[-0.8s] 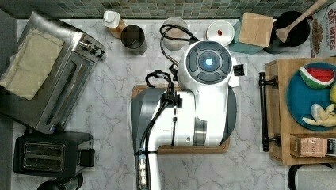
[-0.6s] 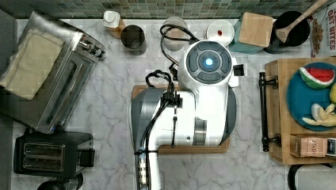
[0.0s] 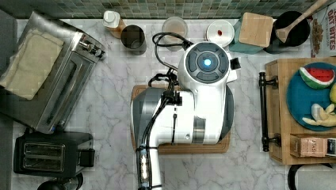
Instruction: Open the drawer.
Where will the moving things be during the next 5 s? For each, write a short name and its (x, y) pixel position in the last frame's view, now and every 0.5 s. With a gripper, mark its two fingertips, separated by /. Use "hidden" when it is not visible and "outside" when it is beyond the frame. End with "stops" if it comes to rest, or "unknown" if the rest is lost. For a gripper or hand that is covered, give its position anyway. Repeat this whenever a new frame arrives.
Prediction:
gripper: (203, 92)/(179, 79) (211, 91)/(184, 89) (248, 100)/(222, 98) (282, 105)/(256, 101) (281, 97)/(254, 97) (273, 101)/(250, 104) (276, 106)/(253, 110) (275, 105)/(252, 106) (273, 105)/(250, 104) (276, 104)/(252, 102) (268, 106)/(246, 102)

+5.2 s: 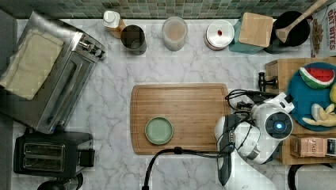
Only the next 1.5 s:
wooden drawer with black handle: (304, 111) (298, 111) (279, 112) (255, 112)
gripper: (267, 108)/(245, 105) (261, 109)/(240, 105) (239, 105)/(219, 98) (211, 105)/(191, 99)

